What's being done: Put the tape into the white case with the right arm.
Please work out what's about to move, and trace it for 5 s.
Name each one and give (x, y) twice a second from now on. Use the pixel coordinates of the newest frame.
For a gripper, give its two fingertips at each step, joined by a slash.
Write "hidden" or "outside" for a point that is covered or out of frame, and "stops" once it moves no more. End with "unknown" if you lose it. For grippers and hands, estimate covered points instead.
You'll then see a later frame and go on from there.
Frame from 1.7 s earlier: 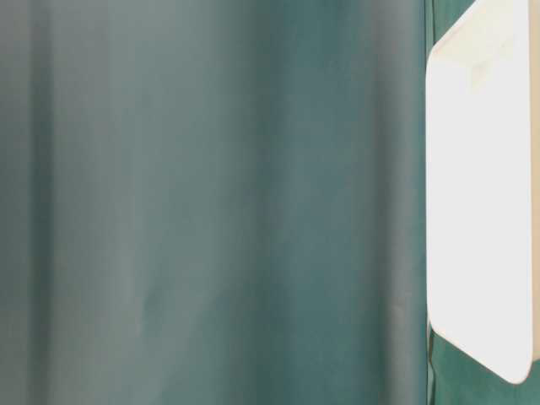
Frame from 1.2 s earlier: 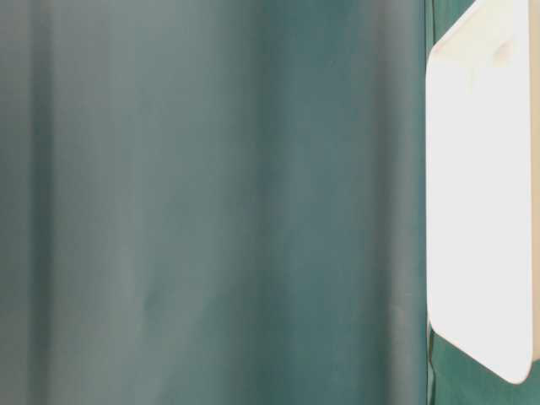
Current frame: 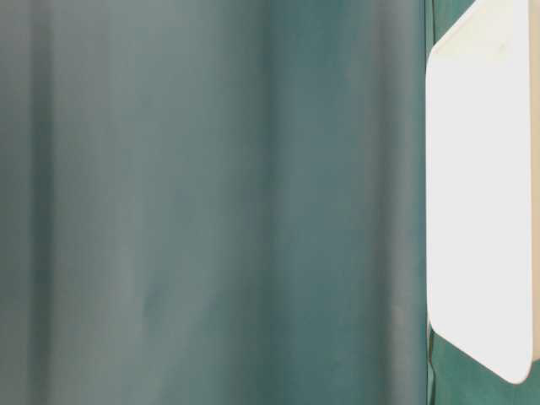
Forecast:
robot's right gripper: outside outside outside outside outside outside/(537, 82) outside outside outside outside outside

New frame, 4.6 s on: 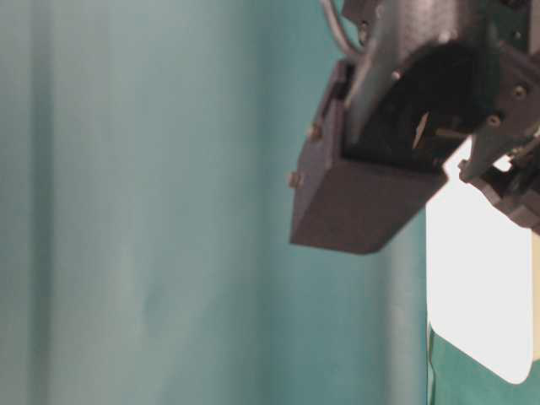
teal tape roll: hidden hidden hidden hidden (492, 242) (474, 220) (474, 197) (516, 191) stops
robot's right gripper: outside outside outside outside outside (481, 220)/(475, 220) (488, 196)/(482, 196) (510, 201)/(467, 196) (490, 172)/(450, 172) outside outside

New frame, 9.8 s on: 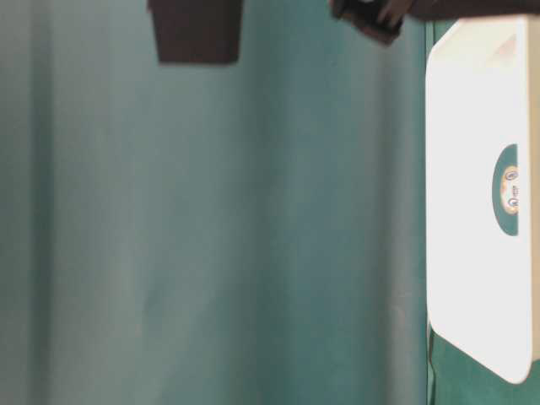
white tape roll: hidden (473, 74) (450, 89) (436, 101) (444, 101) (479, 110) stops
robot's right gripper: outside (484, 70)/(478, 73) (423, 103)/(418, 103) (418, 106)/(414, 105) (428, 110)/(419, 108) (444, 90)/(419, 87) outside outside outside outside outside

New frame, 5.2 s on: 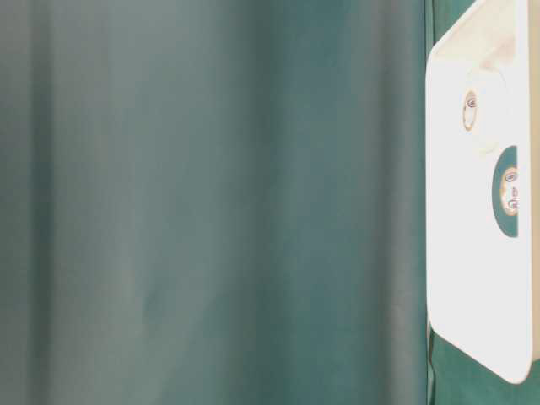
robot's right gripper: outside outside/(504, 118) outside outside outside outside outside outside outside (513, 302)/(504, 301) (446, 281)/(440, 278)

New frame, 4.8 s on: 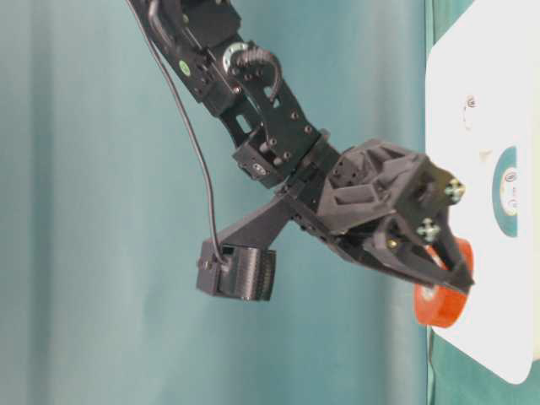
red tape roll: (444, 282) (463, 274) (483, 266) (494, 262) stops
robot's right gripper: (463, 288)/(456, 285) (446, 275)/(440, 272) (460, 287)/(425, 267) (467, 223)/(431, 211) (463, 72)/(426, 82) outside outside outside outside outside/(501, 7) outside

